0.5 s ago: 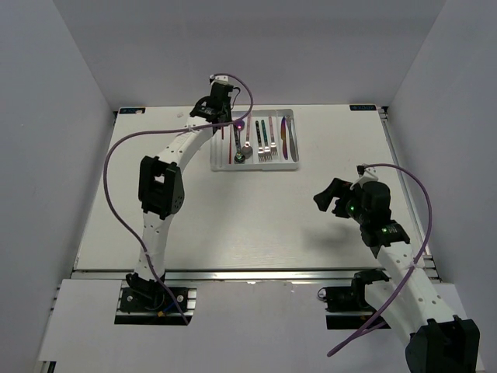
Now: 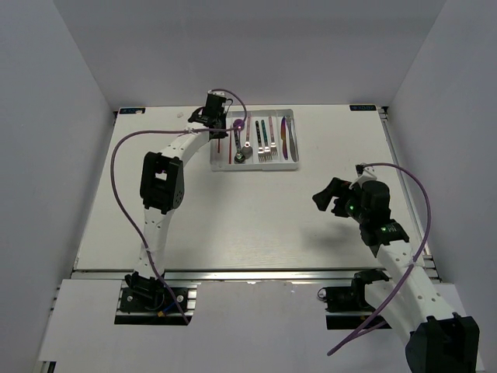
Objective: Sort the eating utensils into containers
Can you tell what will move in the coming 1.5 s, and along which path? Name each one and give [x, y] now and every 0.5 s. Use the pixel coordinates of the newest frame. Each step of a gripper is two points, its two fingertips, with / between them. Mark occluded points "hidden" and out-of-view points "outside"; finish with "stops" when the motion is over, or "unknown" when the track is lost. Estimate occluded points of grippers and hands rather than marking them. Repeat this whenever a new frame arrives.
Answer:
robot's left gripper: [217, 134]/[220, 134] [191, 134]/[214, 130] [126, 166]/[154, 152] [127, 191]/[155, 180]
robot's right gripper: [314, 196]/[334, 200] [322, 180]/[343, 184] [333, 173]/[359, 174] [328, 188]/[354, 186]

